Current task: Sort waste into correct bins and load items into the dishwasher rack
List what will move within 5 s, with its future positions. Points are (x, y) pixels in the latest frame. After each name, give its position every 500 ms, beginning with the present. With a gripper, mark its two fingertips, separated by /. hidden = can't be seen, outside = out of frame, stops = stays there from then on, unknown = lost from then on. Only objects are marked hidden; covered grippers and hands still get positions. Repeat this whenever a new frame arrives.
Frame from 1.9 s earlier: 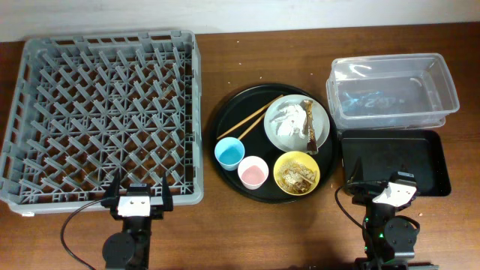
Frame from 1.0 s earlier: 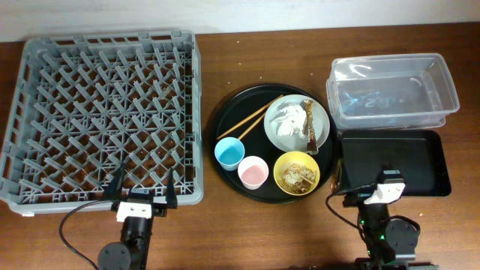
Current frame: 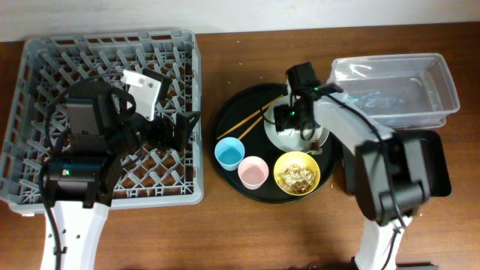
crumpled white napkin: (290, 122) (353, 94) (373, 100) (375, 103) hidden hidden (374, 103) stops
gold wrapper: (312, 127) (313, 127) (313, 127) (317, 124) hidden hidden (359, 92) stops
yellow bowl: (296, 173) (297, 173) (297, 173) (297, 173) (297, 173) (297, 173) (307, 170) (317, 169) (334, 159) (361, 140) (373, 134)
food scraps: (297, 177) (297, 177) (297, 177) (297, 177) (297, 177) (297, 177) (308, 173) (317, 172) (336, 170) (366, 165) (377, 163)
pink cup: (253, 173) (253, 173) (253, 173) (253, 173) (253, 173) (253, 173) (261, 178) (267, 184) stops
blue cup: (229, 153) (229, 154) (229, 154) (229, 154) (229, 154) (229, 154) (234, 162) (239, 170) stops
wooden chopstick: (250, 117) (250, 117) (250, 117) (250, 117) (250, 117) (250, 117) (246, 121) (243, 127) stops
wooden chopstick: (251, 127) (251, 127) (251, 127) (251, 127) (251, 127) (251, 127) (249, 132) (247, 138) stops
robot's right gripper: (278, 123)/(301, 121) (344, 74)/(344, 75) (298, 111)/(316, 110) (314, 131)/(314, 131) (372, 78)/(377, 84) (289, 151)/(305, 152) (277, 170)/(285, 172) (293, 164)/(294, 164) (315, 143)/(315, 143) (372, 133)/(372, 133) (372, 131)/(373, 131)

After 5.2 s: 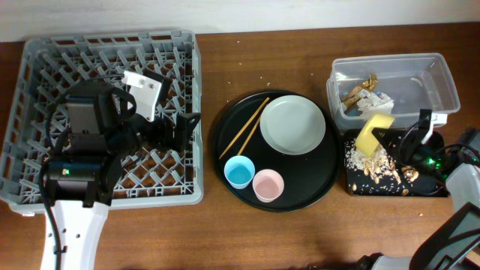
yellow bowl: (374, 134) (376, 131) (340, 150) (310, 165) (309, 168) (308, 171) stops
pink cup: (268, 185) (268, 185) (268, 185) (268, 186) (269, 188) (270, 189) (262, 176) (239, 141) (220, 135) (153, 160) (87, 185)
robot's left gripper: (162, 100)/(199, 116) (162, 100)/(199, 116) (162, 100)/(199, 116) (162, 100)/(199, 116) (162, 100)/(199, 116) (173, 107)/(206, 124) (172, 112)/(202, 113) (210, 110)/(213, 121) (233, 129)/(233, 139) (145, 132)/(158, 119) (77, 197)/(94, 176)
robot's right gripper: (373, 131)/(373, 131) (377, 126)/(377, 126) (372, 126)/(372, 126) (294, 173)/(295, 173) (288, 164)/(302, 161) (278, 190)/(287, 187) (289, 178)/(289, 178) (253, 123)/(253, 123) (244, 115)/(244, 114) (272, 116)/(289, 108) (277, 121)/(301, 113)

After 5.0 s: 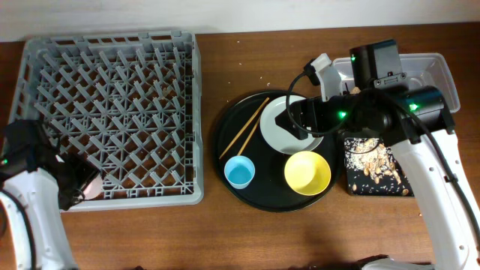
blue cup: (239, 172) (242, 172) (246, 172) (249, 168) (252, 149) (254, 130) (197, 134) (126, 164) (129, 174) (136, 175) (137, 175)
robot's left gripper: (77, 197)/(94, 176) (80, 194)/(99, 173) (96, 166)/(125, 142) (160, 137)/(187, 130) (235, 126)/(239, 139) (252, 131)/(254, 141) (194, 132)/(208, 126) (98, 178)/(119, 163) (117, 187)/(137, 173) (118, 192)/(150, 167) (153, 125)/(186, 129)
robot's right gripper: (277, 121)/(301, 113) (279, 129)/(303, 122) (250, 159)/(268, 151) (263, 166)/(263, 166) (254, 124)/(254, 124) (251, 122)/(251, 122) (296, 110)/(306, 110) (262, 156)/(286, 151) (262, 157)/(287, 153) (263, 158)/(287, 154) (257, 156)/(281, 152)

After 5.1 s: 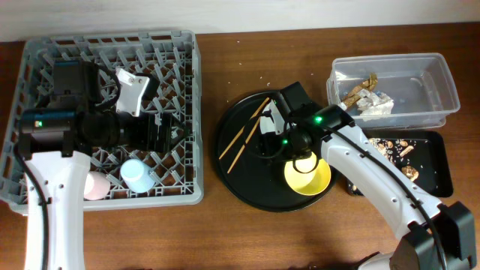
wooden chopstick: (244, 128) (244, 128) (244, 128) (244, 128) (244, 129) (245, 129) (239, 126) (234, 122) (210, 113) (186, 110) (188, 115)
wooden chopstick: (247, 140) (247, 140) (247, 140) (247, 140) (247, 140) (247, 140) (241, 133) (236, 127) (212, 118) (189, 116) (191, 121)
robot's left gripper: (155, 125)/(189, 130) (138, 126)/(176, 132) (137, 126)/(176, 132) (137, 125)/(176, 131) (141, 128)/(179, 129) (240, 125)/(249, 130) (176, 100)/(176, 100) (229, 125)/(251, 129) (210, 108)/(210, 108) (182, 112)/(205, 110) (294, 171)/(303, 173)
robot's right gripper: (257, 156)/(282, 152) (256, 159)/(290, 153) (338, 135)/(387, 118) (326, 172)/(366, 162) (325, 167)/(364, 158) stops

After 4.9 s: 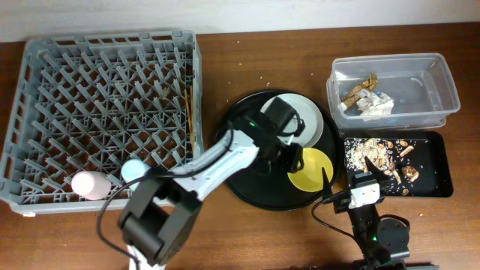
yellow bowl: (310, 170) (311, 170) (277, 159) (96, 102) hidden hidden hidden (120, 125) (120, 125) hidden (120, 125)
pale grey plate: (290, 123) (290, 123) (292, 123) (292, 123) (292, 123) (292, 123) (292, 123) (286, 126) (214, 112) (135, 79) hidden
robot's left gripper: (289, 160)/(303, 164) (270, 158)/(291, 162) (265, 164)/(265, 164) (87, 110)/(87, 110) (63, 112)/(63, 112) (84, 128)/(98, 126) (177, 113)/(199, 110) (258, 136)/(272, 136) (165, 96)/(165, 96) (123, 111)/(123, 111) (120, 144)/(166, 136)

